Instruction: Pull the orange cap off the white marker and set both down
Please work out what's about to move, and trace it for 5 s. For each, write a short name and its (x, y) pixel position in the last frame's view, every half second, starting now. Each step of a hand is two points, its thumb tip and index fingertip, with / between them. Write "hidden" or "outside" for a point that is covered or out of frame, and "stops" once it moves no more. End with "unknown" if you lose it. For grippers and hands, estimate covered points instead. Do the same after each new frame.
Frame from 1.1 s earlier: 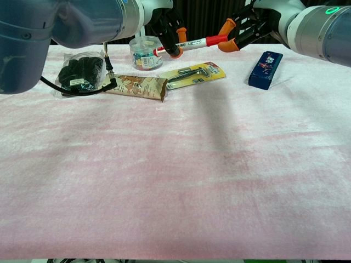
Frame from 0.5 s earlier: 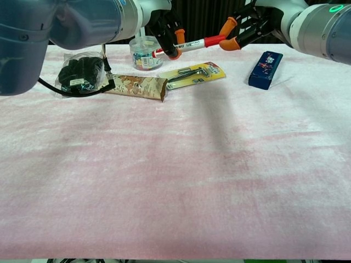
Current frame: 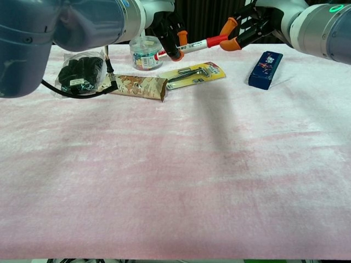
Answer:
white marker: (186, 49) (186, 50) (186, 51) (186, 49) (171, 49) (145, 55) (121, 87) (132, 117) (135, 121) stops
red-orange marker cap: (218, 41) (217, 44) (217, 43) (221, 40) (248, 37) (274, 47) (260, 97) (248, 124) stops
left hand: (180, 58)/(184, 45) (179, 59)/(183, 47) (179, 59)/(183, 47) (179, 58)/(182, 46) (163, 57)/(167, 45) (138, 64)/(142, 52) (112, 93)/(119, 79) (116, 115)/(129, 86) (99, 93)/(118, 49) (72, 65)/(97, 16) outside
right hand: (222, 45)/(222, 35) (220, 47)/(220, 38) (219, 46)/(220, 38) (223, 42)/(224, 35) (249, 40)/(251, 32) (276, 49)/(277, 42) (262, 99)/(263, 84) (259, 115)/(263, 73) (283, 91)/(289, 50) outside outside

